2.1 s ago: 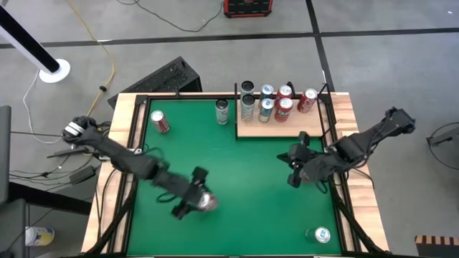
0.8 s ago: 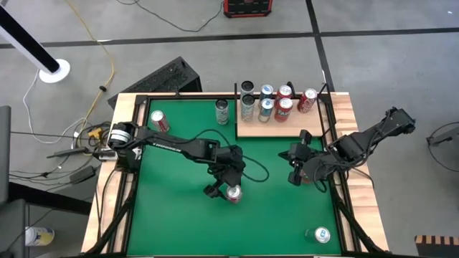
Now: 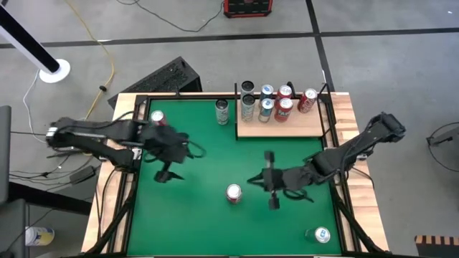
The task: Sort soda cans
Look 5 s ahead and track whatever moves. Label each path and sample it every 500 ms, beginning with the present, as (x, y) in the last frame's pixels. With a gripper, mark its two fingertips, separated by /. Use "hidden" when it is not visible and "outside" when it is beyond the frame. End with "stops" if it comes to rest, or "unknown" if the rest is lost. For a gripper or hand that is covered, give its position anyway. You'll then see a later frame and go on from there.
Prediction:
robot's left gripper: (193, 159)/(184, 179) (184, 152)/(179, 172) (179, 156)/(173, 174) (175, 154)/(169, 172) stops
robot's right gripper: (248, 181)/(248, 179) (238, 191)/(236, 182) (237, 191)/(236, 178) (234, 190)/(233, 178) (232, 189)/(231, 176) (231, 185)/(230, 170) (232, 201)/(228, 186) (232, 198)/(229, 184) (216, 193)/(215, 177) (215, 178)/(217, 162) (221, 192)/(221, 173)

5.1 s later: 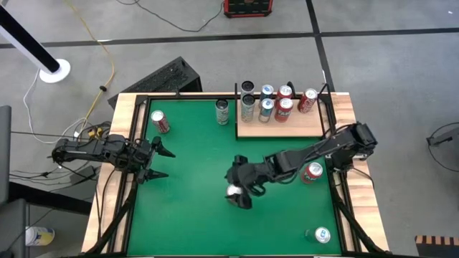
dark red soda can: (234, 194) (234, 194) (234, 194) (234, 194) (233, 193) (232, 192) (261, 166) (298, 137) (309, 124) (309, 117) (308, 115)
robot's right gripper: (225, 196)/(225, 177) (232, 200)/(230, 180) (235, 201)/(232, 182) (235, 201)/(233, 182) (232, 203)/(231, 185) (231, 199)/(231, 183) (259, 167)/(266, 152) (294, 132)/(309, 128) (302, 116)/(317, 116) (305, 114)/(319, 114) (304, 110)/(318, 111)

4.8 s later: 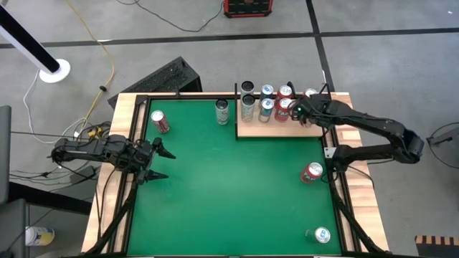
robot's left gripper: (175, 159)/(168, 177) (175, 159)/(168, 177) (175, 159)/(168, 177) (175, 159)/(168, 177) (175, 159)/(168, 177) (175, 159)/(168, 177) (175, 159)/(168, 177) (175, 158)/(168, 176) (175, 154)/(171, 172) (185, 143)/(186, 161) (200, 124)/(203, 142)
robot's right gripper: (303, 112)/(318, 112) (304, 108)/(318, 109) (302, 106)/(316, 107) (301, 107)/(317, 107) (300, 108)/(318, 107) (301, 102)/(319, 101) (279, 107)/(294, 102) (257, 160)/(266, 143) (237, 188)/(246, 169) stops

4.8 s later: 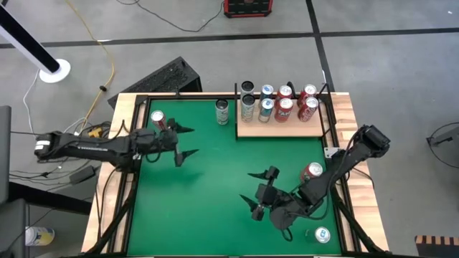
slim silver can with black top: (222, 112) (222, 112) (222, 112) (221, 112) (221, 112) (219, 120) (233, 130) (245, 131) (247, 127) (250, 123) (250, 122)
robot's left gripper: (195, 131)/(198, 150) (205, 114)/(209, 131) (215, 102)/(220, 119) (222, 96)/(227, 111) (224, 99)/(228, 110) (216, 105)/(219, 114) (231, 119)/(232, 132) (257, 122)/(257, 134) (256, 120)/(256, 131) (258, 121)/(257, 133) (256, 115)/(256, 132)
robot's right gripper: (240, 193)/(248, 173) (241, 190)/(249, 170) (240, 187)/(249, 168) (244, 185)/(254, 167) (245, 186)/(255, 168) (245, 188)/(255, 170) (245, 187)/(255, 169) (248, 187)/(257, 169) (251, 189)/(261, 171) stops

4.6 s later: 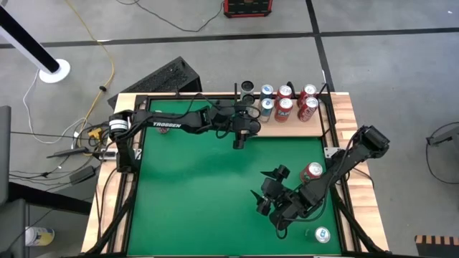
green soda can: (318, 235) (318, 235) (318, 235) (318, 235) hidden hidden hidden hidden hidden hidden (297, 220)
robot's left gripper: (257, 120)/(257, 131) (256, 114)/(256, 133) (257, 112)/(258, 131) (260, 105)/(261, 126) (210, 110)/(210, 133) (180, 126)/(179, 148) (168, 127)/(167, 149) (170, 131)/(169, 152) (170, 135)/(167, 156) stops
robot's right gripper: (251, 189)/(261, 171) (251, 189)/(261, 171) (251, 189)/(261, 171) (251, 189)/(261, 171) (247, 193)/(257, 175) (260, 230)/(270, 215) (313, 235)/(334, 230) (311, 240)/(332, 234) (312, 238)/(333, 232) (311, 237)/(329, 231) (300, 220)/(313, 214)

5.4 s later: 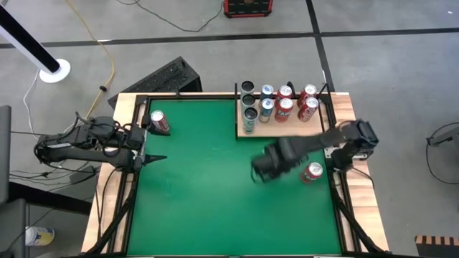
green soda can: (270, 174) (271, 134) (275, 128) (275, 126) (275, 126) (275, 126) (272, 125) (269, 123) stops
robot's right gripper: (278, 174)/(290, 168) (271, 136)/(282, 131) (274, 125)/(285, 121) (268, 123)/(284, 118) (270, 125)/(284, 117) (286, 145)/(288, 143) (282, 134)/(282, 134) (273, 131)/(274, 131) (270, 131)/(270, 131) (267, 127)/(267, 127) (266, 133)/(266, 133)

